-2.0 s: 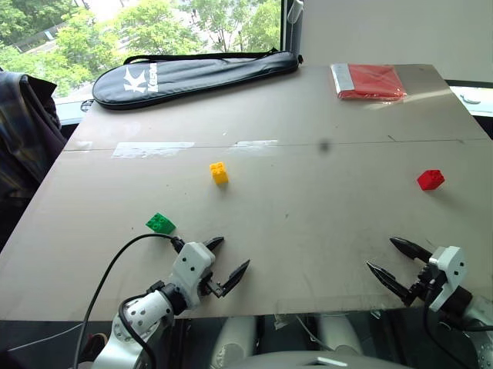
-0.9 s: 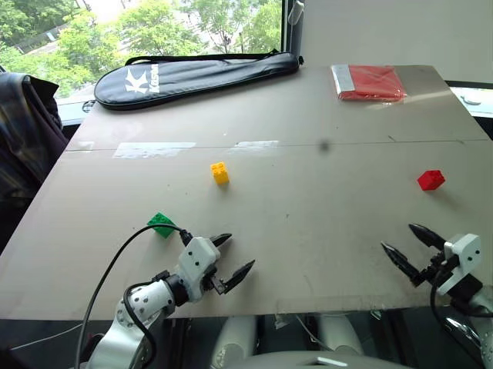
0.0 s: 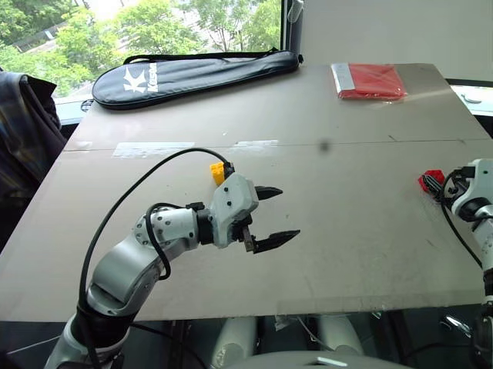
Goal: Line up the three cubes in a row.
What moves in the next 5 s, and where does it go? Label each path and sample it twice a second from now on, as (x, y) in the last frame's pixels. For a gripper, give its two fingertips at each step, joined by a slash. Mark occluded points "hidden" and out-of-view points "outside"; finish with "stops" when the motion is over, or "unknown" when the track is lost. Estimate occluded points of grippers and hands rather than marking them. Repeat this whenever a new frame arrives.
red cube: (431, 180) (407, 187) (361, 224) (359, 218) (358, 217) (359, 217) (361, 217) stops
green cube: hidden hidden hidden hidden hidden (155, 229) (159, 226) (162, 224) (187, 223) (236, 218) (283, 214)
left gripper: (283, 191)/(300, 231) (280, 194)/(297, 234) (273, 210)/(282, 252) (271, 210)/(281, 253) (257, 214)/(272, 252) (220, 220)/(247, 246) (174, 221)/(208, 237) (143, 221)/(180, 233) (177, 221)/(200, 231) (233, 214)/(245, 227) (281, 208)/(289, 224)
right gripper: (439, 174)/(422, 176) (413, 180)/(396, 188) (355, 213)/(356, 234) (353, 207)/(354, 228) (353, 194)/(356, 224) (362, 175)/(363, 212) (373, 180)/(376, 218) (381, 183)/(387, 224) (383, 176)/(389, 220) (384, 174)/(388, 222) (399, 198)/(397, 239)

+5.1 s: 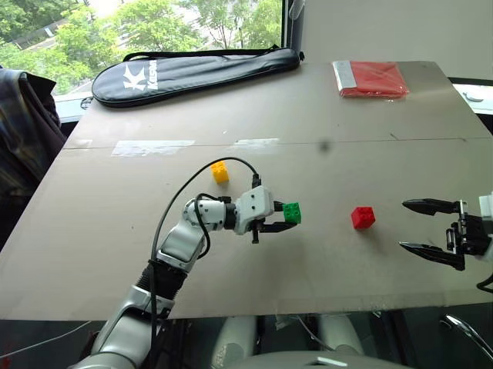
green cube: (292, 213) (310, 217) (324, 214) (328, 219) stops
yellow cube: (221, 171) (221, 171) (221, 171) (221, 171) (222, 171) (223, 170) (223, 170) (225, 170) (253, 189) (290, 217) (290, 218)
left gripper: (291, 207)/(297, 224) (309, 210)/(315, 228) (323, 208)/(329, 224) (326, 206)/(329, 241) (281, 195)/(294, 216) (228, 180)/(254, 188) (212, 174)/(238, 176) (217, 173)/(235, 176) (245, 189)/(256, 198) (285, 213)/(287, 229) (284, 208)/(285, 229)
right gripper: (402, 203)/(399, 243) (404, 201)/(401, 241) (405, 204)/(402, 244) (407, 208)/(404, 248) (406, 200)/(404, 240) (404, 191)/(401, 231) (404, 179)/(399, 218) (406, 175)/(399, 212) (404, 185)/(399, 223) (404, 202)/(401, 241) (406, 205)/(403, 244)

